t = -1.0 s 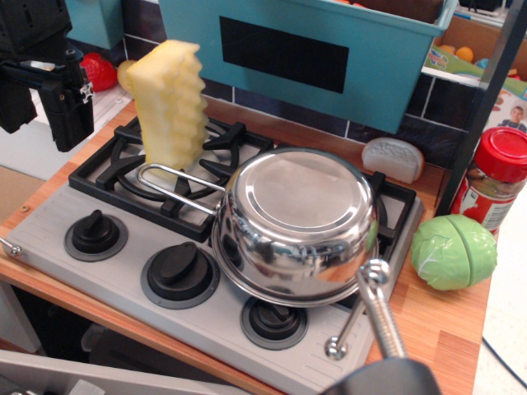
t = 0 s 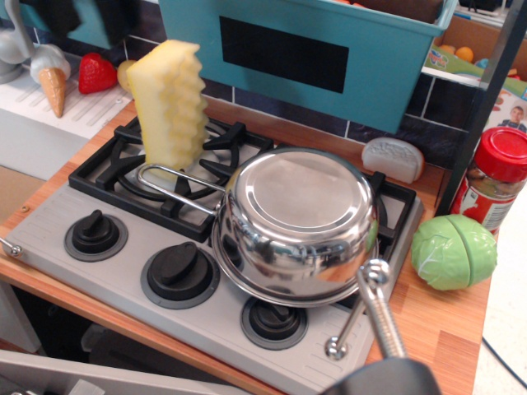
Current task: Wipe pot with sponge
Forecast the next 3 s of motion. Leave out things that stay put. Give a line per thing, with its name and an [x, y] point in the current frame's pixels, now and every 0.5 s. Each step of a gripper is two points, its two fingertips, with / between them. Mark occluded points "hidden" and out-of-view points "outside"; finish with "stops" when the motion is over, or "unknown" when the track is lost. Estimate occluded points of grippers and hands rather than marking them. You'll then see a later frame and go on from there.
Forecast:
yellow sponge: [169, 108] [169, 108] [176, 108] [170, 109] [180, 108] [210, 106] [240, 105]
black gripper: [64, 30]/[117, 43] [103, 58]/[154, 65] [133, 80]/[182, 82] [138, 90]/[172, 91] [151, 92]/[170, 93] [180, 85]/[200, 88] [208, 77]/[231, 82]

